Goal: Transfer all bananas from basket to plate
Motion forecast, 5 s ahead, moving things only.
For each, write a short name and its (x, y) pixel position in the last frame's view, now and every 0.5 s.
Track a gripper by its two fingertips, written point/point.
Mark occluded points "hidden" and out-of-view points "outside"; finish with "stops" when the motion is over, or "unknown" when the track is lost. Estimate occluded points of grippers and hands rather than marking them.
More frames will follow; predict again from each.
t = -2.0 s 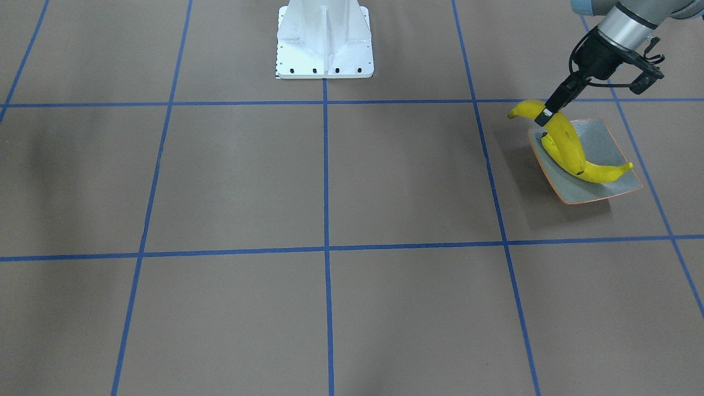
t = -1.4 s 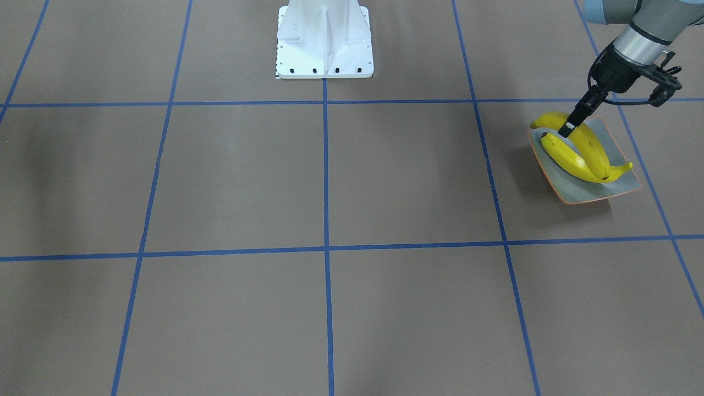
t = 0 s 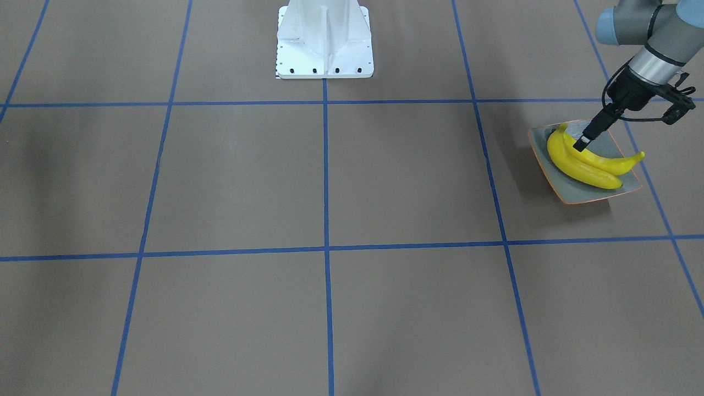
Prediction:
robot's left gripper: (588, 139)/(575, 150) (595, 131)/(583, 139) (594, 126)/(579, 130) stops

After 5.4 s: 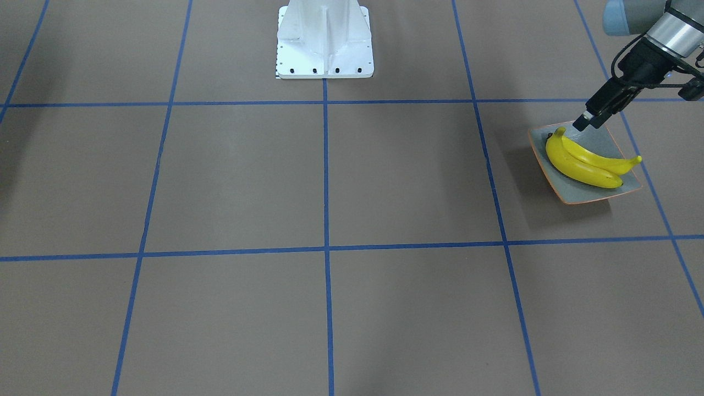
yellow banana 3: hidden hidden hidden hidden hidden (128, 171) (213, 139) (298, 106) (316, 95) (331, 84) (343, 74)
robot's left gripper: (591, 128)/(576, 129) (577, 135)/(561, 133) (559, 141)/(540, 135) (513, 147)/(488, 142) (452, 133)/(420, 120) (406, 110)/(375, 85) (376, 103)/(348, 86) (362, 93)/(335, 76) (356, 82)/(329, 64) (357, 87)/(331, 70) (351, 86)/(330, 71)
robot's right gripper: outside outside outside outside (100, 158)/(77, 167) (185, 123)/(163, 136) (259, 96)/(239, 112) (314, 76)/(295, 92) (331, 68)/(313, 84) (335, 57)/(317, 73) (337, 55)/(319, 71)

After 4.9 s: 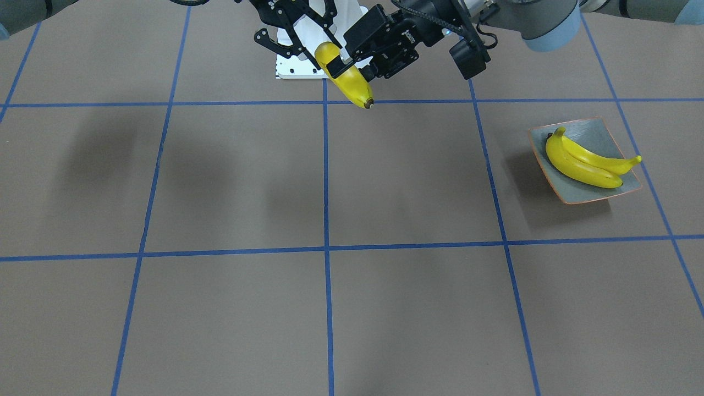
yellow banana 3: (343, 75) (342, 70) (345, 71) (357, 76) (406, 86) (468, 104) (531, 124) (558, 133) (584, 142) (611, 151) (604, 151)
robot's left gripper: (354, 86)/(330, 70) (345, 85)/(331, 76) (346, 87)/(335, 79) (361, 97)/(350, 91) (406, 102)/(397, 96) (474, 120)/(466, 117) (544, 137)/(534, 136) (601, 144)/(589, 142) (613, 163)/(601, 163) (617, 165)/(605, 167) (621, 163)/(599, 165)
robot's right gripper: (337, 55)/(319, 72) (342, 47)/(325, 64) (349, 27)/(311, 66) (312, 54)/(270, 90) (225, 135)/(180, 161) (110, 186)/(60, 207) (0, 203)/outside outside stops

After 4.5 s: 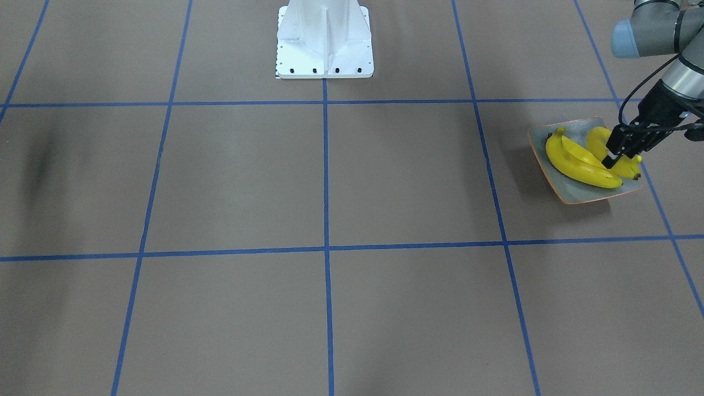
yellow banana 3: (612, 152) (604, 151) (597, 150) stops
robot's left gripper: (617, 165)/(605, 167) (621, 163)/(599, 165) (622, 159)/(590, 158) (616, 156)/(585, 153) (616, 156)/(584, 152) stops

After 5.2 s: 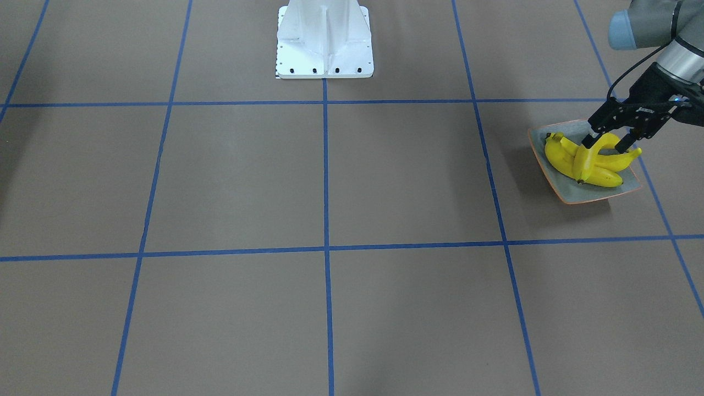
yellow banana 4: hidden hidden hidden (17, 123) (95, 119) (174, 114) (247, 110) (262, 102) (277, 95) (289, 91) (292, 95)
robot's left gripper: (615, 152)/(584, 147) (610, 152)/(579, 146) (576, 148)/(543, 129) (484, 131)/(451, 97) (423, 119)/(388, 82) (359, 107)/(323, 68) (328, 98)/(292, 57) (321, 93)/(285, 51) (315, 87)/(280, 45) (301, 78)/(281, 54) (302, 79)/(284, 57)
robot's right gripper: outside outside outside (17, 147)/outside (142, 147)/(121, 145) (226, 135)/(206, 129) (273, 115)/(252, 109) (290, 105)/(269, 101) (299, 96)/(277, 93) (303, 93)/(281, 90) (307, 89)/(273, 88)

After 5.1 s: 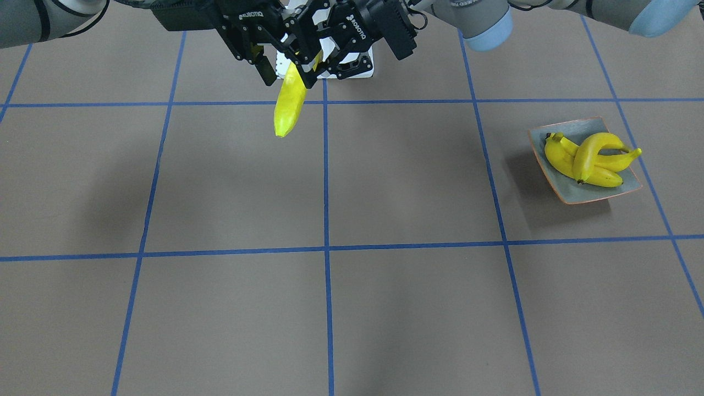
yellow banana 4: (293, 96) (318, 101) (375, 112) (455, 126) (535, 141) (589, 156) (606, 168) (604, 173) (603, 178) (602, 182) (602, 185)
robot's left gripper: (302, 79)/(285, 57) (313, 85)/(296, 66) (368, 96)/(353, 82) (442, 110)/(428, 100) (533, 121)/(519, 114) (586, 141)/(572, 137) (602, 151)/(589, 149) (606, 156)/(593, 154) (612, 155)/(590, 150) (615, 153)/(588, 146) (620, 146)/(595, 137)
robot's right gripper: (307, 87)/(270, 86) (291, 88)/(242, 89) (219, 134)/(169, 131) (113, 173)/(57, 169) (8, 185)/outside outside outside stops

